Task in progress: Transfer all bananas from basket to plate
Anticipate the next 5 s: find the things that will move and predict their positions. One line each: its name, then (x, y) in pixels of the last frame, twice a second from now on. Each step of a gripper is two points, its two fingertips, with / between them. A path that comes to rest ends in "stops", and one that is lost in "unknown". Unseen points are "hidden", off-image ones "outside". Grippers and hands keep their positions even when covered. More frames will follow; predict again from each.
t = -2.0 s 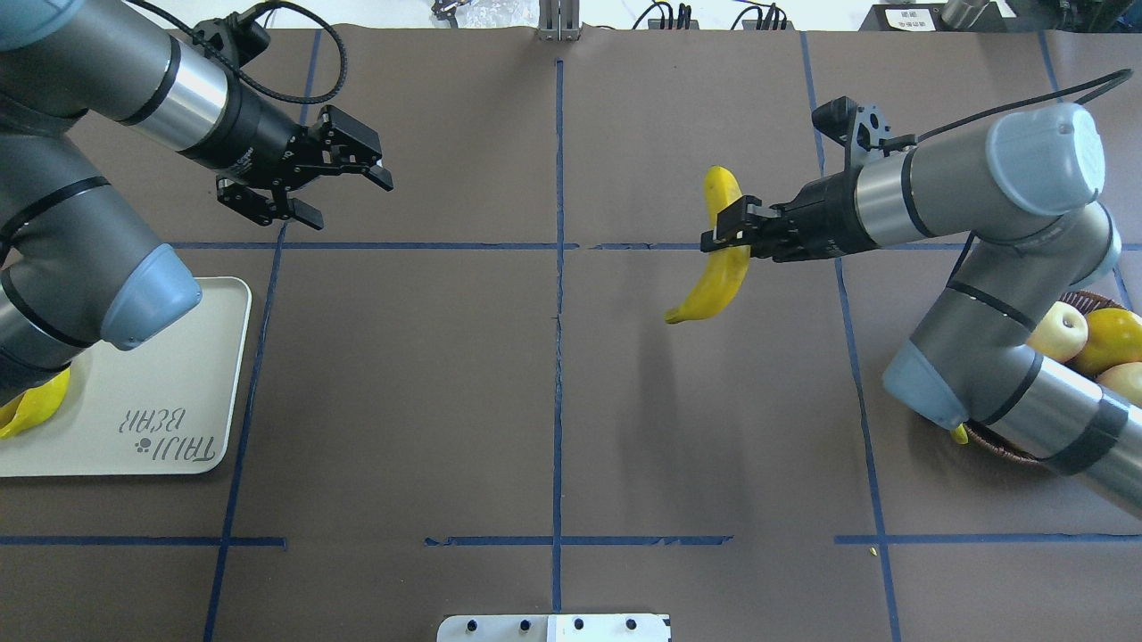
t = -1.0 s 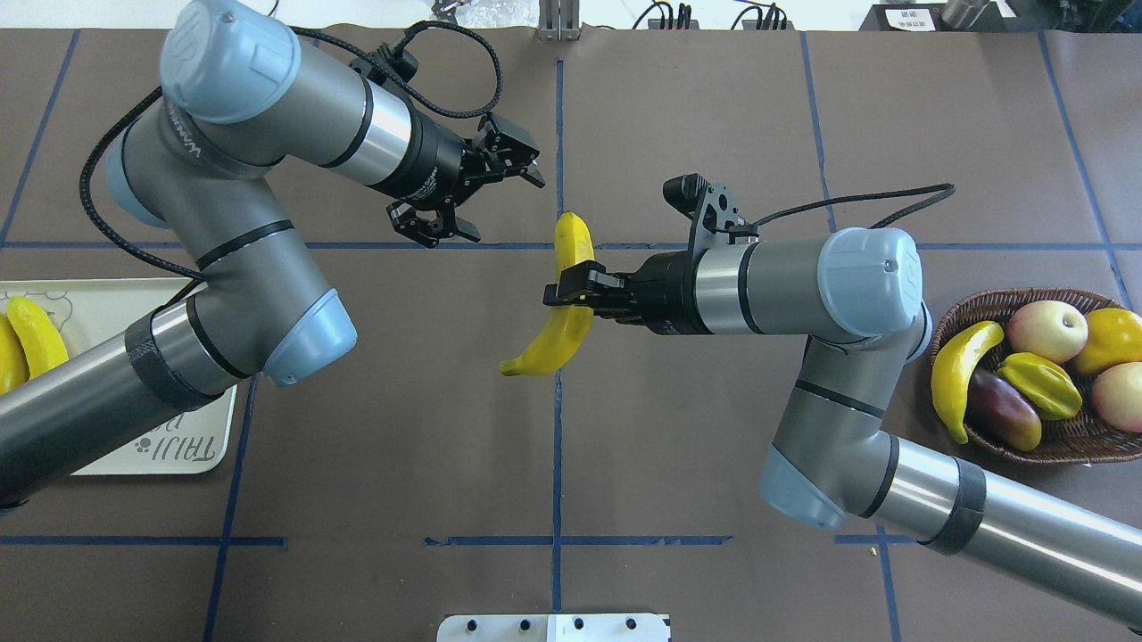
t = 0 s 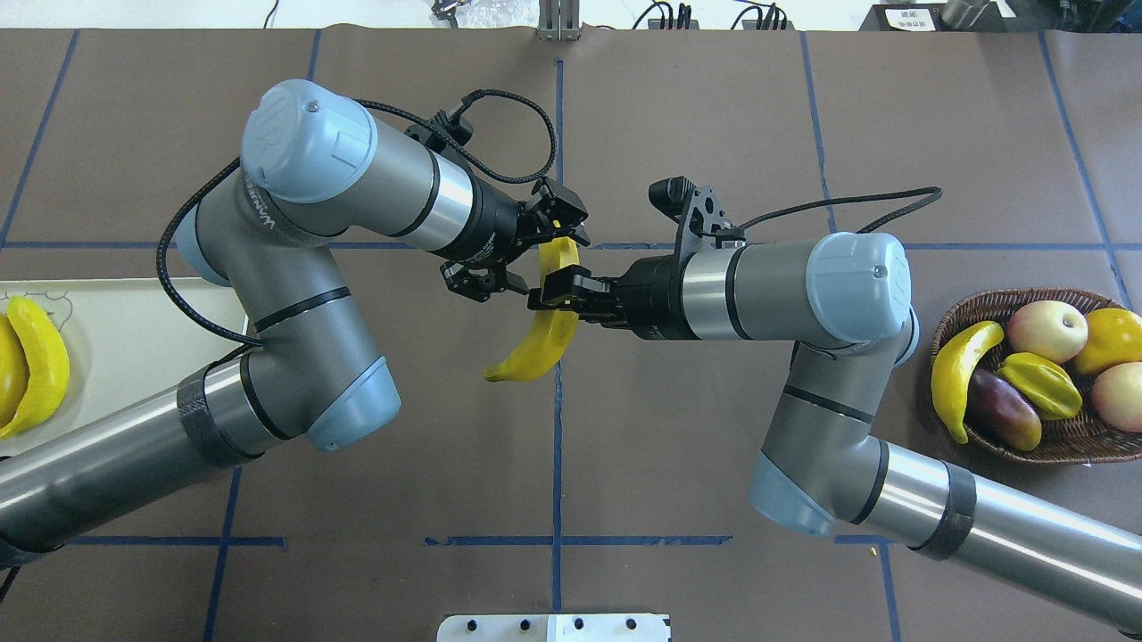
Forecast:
dark yellow banana: (546, 310) (543, 315) (537, 321) (531, 316) (524, 311) (472, 288) (328, 261) (173, 317) (87, 351) (59, 351) (73, 353)
robot's left gripper: (525, 286)/(583, 240) (538, 284)/(580, 251) (541, 282)/(582, 249) (548, 277)/(573, 257) (542, 266)/(564, 248) (485, 245)/(506, 227) (327, 211)/(345, 192) (161, 276)/(181, 260) (80, 311)/(103, 296) (54, 307)/(78, 293) outside/(52, 248)
robot's right gripper: (531, 299)/(555, 309) (529, 304)/(553, 313) (523, 310)/(548, 319) (515, 306)/(541, 316) (517, 274)/(572, 297) (543, 248)/(600, 275) (637, 199)/(696, 232) (753, 176)/(819, 192) (817, 187)/(885, 192) (821, 187)/(889, 192) (847, 199)/(915, 203)

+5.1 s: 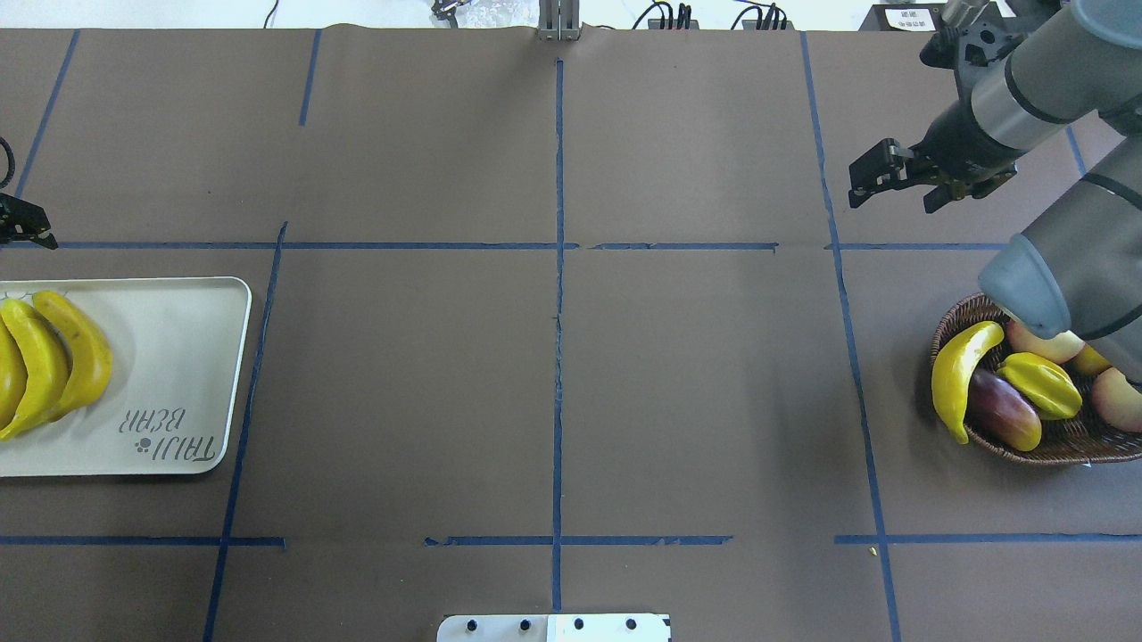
bright yellow banana: (960, 374) (960, 374) (960, 374) (960, 374) (960, 375) (961, 376) (962, 376) (961, 374) (960, 371) (959, 358) (956, 320)
robot's left gripper: outside/(51, 245) (19, 252)/(83, 221) (36, 247)/(99, 217) stops
robot's right gripper: (854, 204)/(923, 208) (949, 276)/(1023, 273) (921, 346)/(1000, 343) (910, 378)/(991, 368) (916, 404)/(993, 390) (938, 404)/(989, 391) (938, 399)/(987, 383) (933, 400)/(983, 383) (939, 398)/(977, 385) (952, 385)/(985, 374) (941, 341)/(978, 331)

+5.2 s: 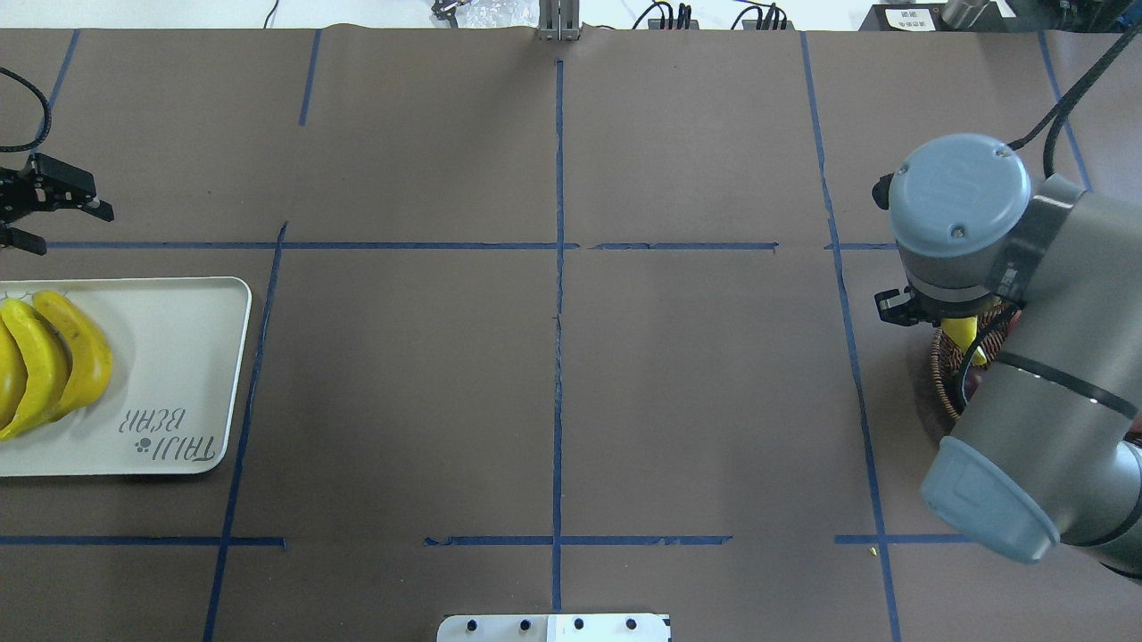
bright yellow banana: (955, 305) (891, 265) (822, 232) (735, 227) (650, 244) (602, 267) (583, 276) (577, 281) stops
robot's left gripper: (45, 246)/(108, 216) (51, 244)/(114, 214) (101, 240)/(162, 208) (197, 227)/(255, 191) (314, 214)/(368, 162) (428, 241)/(477, 176) (492, 242)/(528, 169) (522, 253)/(553, 179) (546, 281)/(577, 208) (558, 289)/(585, 217) (570, 273)/(584, 229)
robot's right gripper: (934, 318)/(972, 309) (873, 259)/(910, 255) (798, 235)/(831, 238) (720, 215)/(748, 225) (640, 246)/(661, 259) (591, 274)/(609, 288) (576, 282)/(593, 297) (571, 288)/(588, 302) stops

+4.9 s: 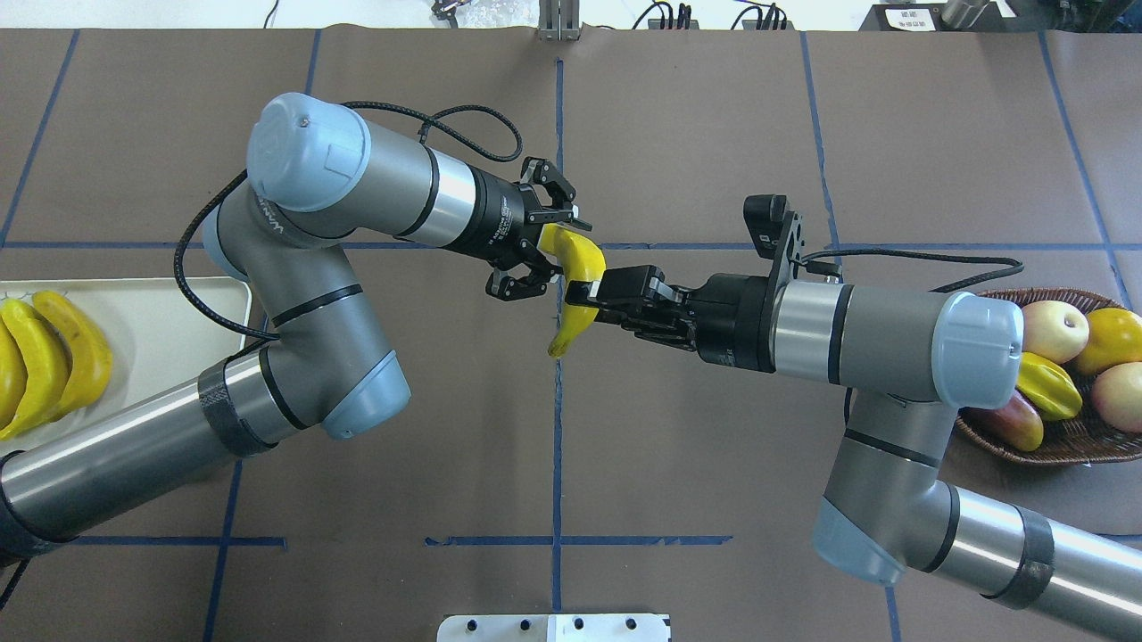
bright yellow banana: (575, 287) (571, 282) (521, 273) (399, 256) (258, 240) (149, 288) (116, 303) (99, 317) (117, 335) (134, 344) (134, 344)
robot's left gripper: (568, 277)/(585, 225) (572, 260)/(581, 234) (535, 251)/(543, 225) (397, 229)/(407, 206) (273, 221)/(287, 202) (165, 259)/(183, 243) (91, 276)/(111, 261) (95, 293)/(115, 277) (102, 306)/(122, 289) (79, 313)/(130, 277) (48, 296)/(119, 265)
robot's right gripper: (568, 292)/(584, 306) (561, 284)/(590, 308) (580, 264)/(621, 299) (648, 229)/(702, 263) (735, 225)/(801, 240) (839, 208)/(910, 203) (863, 202)/(934, 196) (865, 202)/(936, 197) (866, 202)/(936, 197) (868, 199)/(940, 194) (911, 188)/(983, 183)

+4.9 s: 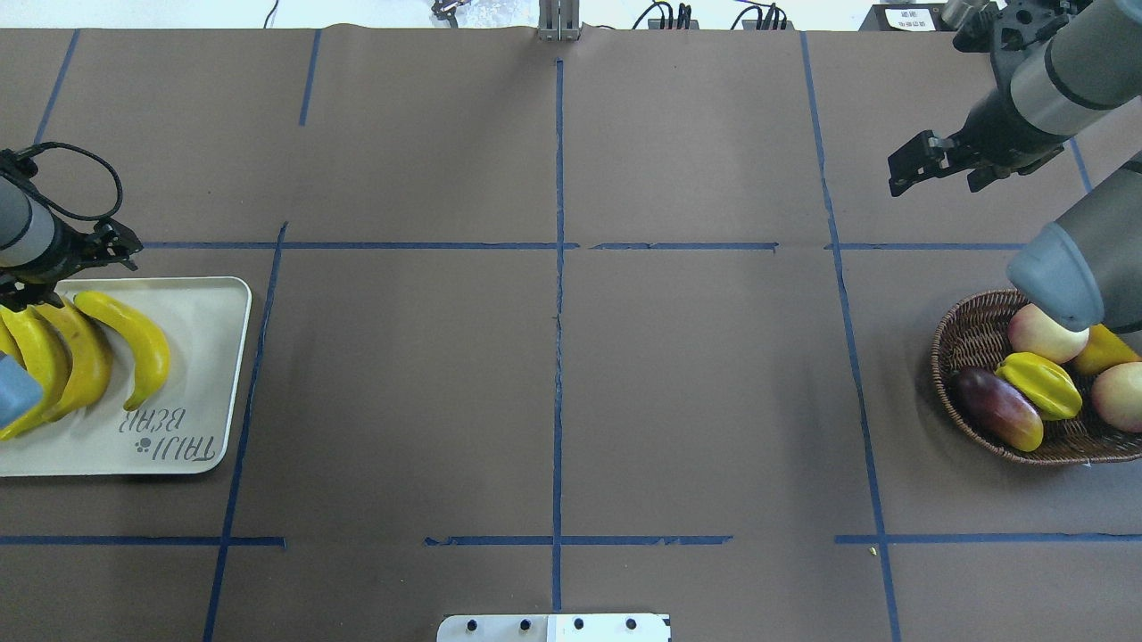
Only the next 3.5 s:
robot's left gripper: (58, 300)/(127, 267) outside/(29, 256) outside outside outside outside outside outside
robot's right gripper: (897, 190)/(969, 185) (1034, 184)/(1106, 171) outside outside outside outside outside outside

